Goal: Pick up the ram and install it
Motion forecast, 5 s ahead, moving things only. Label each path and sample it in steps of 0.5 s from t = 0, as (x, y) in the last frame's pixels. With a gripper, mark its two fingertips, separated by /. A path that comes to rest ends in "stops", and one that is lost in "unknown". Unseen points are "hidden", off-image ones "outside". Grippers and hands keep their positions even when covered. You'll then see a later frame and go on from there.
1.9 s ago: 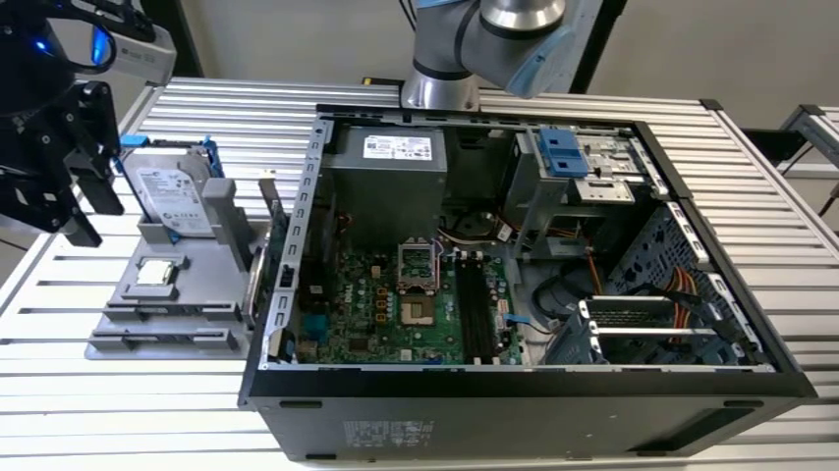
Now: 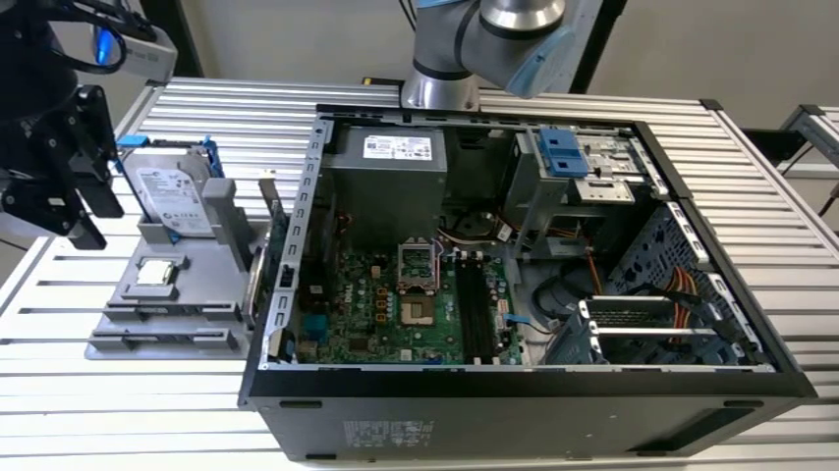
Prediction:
gripper: (114, 184)/(70, 261) (115, 185)/(71, 262) (115, 185)/(72, 262) (116, 186)/(73, 263) (116, 187)/(73, 264) (117, 188)/(74, 265) (117, 189)/(75, 266) (118, 190)/(76, 267) (121, 194)/(79, 271) (122, 197)/(82, 274) (124, 200)/(84, 276)

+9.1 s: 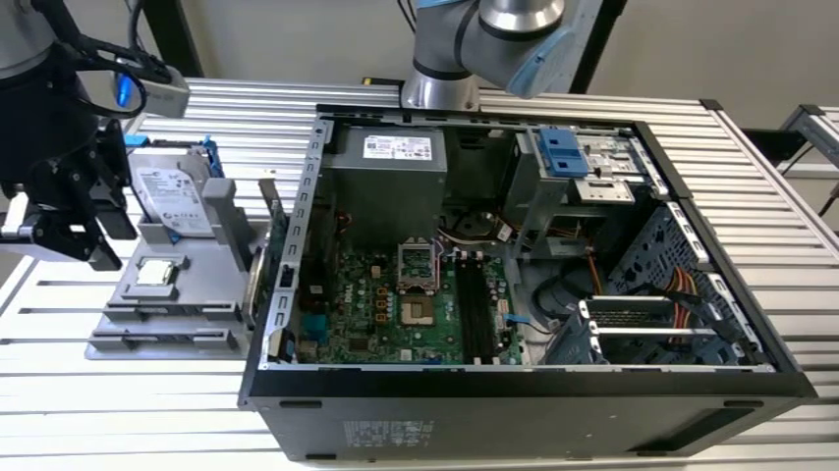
gripper: (128, 207)/(89, 283) (129, 210)/(91, 285) (130, 212)/(93, 287) (132, 214)/(95, 290) (133, 216)/(96, 291) (135, 219)/(99, 294) (137, 220)/(102, 295) (140, 216)/(106, 293) stops

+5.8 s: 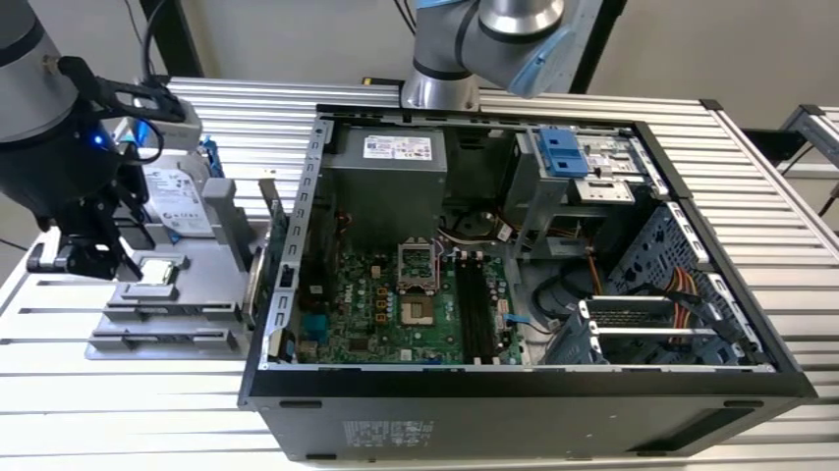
gripper: (145, 219)/(115, 296) (146, 221)/(116, 298) (147, 223)/(117, 299) (148, 225)/(118, 301) (150, 228)/(120, 304) (151, 231)/(121, 308) (151, 236)/(122, 312) (153, 239)/(124, 315) (155, 242)/(126, 318) (156, 245)/(128, 320) (156, 250)/(128, 326)

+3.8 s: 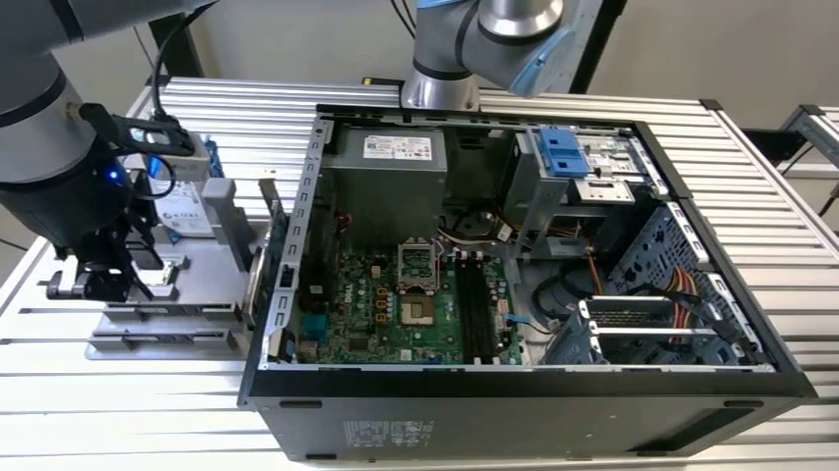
gripper: (154, 241)/(126, 317) (155, 243)/(128, 319) (156, 247)/(128, 324) (156, 253)/(128, 330) (156, 258)/(129, 335) (157, 261)/(129, 339) (158, 264)/(131, 342) (159, 267)/(132, 345) (160, 270)/(133, 347) stops

